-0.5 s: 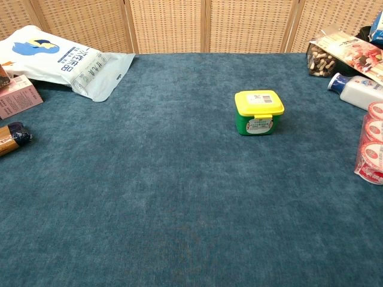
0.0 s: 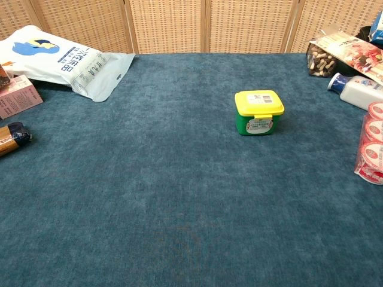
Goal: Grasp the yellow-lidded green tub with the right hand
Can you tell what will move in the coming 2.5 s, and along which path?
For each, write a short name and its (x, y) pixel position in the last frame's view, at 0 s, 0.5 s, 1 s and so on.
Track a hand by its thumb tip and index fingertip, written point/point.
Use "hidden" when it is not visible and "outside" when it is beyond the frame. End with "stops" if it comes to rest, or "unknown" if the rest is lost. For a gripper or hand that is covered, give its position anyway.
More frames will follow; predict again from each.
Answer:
yellow-lidded green tub: (259, 112) (259, 112) (259, 112) (259, 112) (258, 108) (257, 102)
right robot hand: outside (333, 129)/(299, 59) (273, 130)/(249, 74) (253, 130)/(234, 82) (254, 125)/(241, 81) (252, 118)/(246, 78)

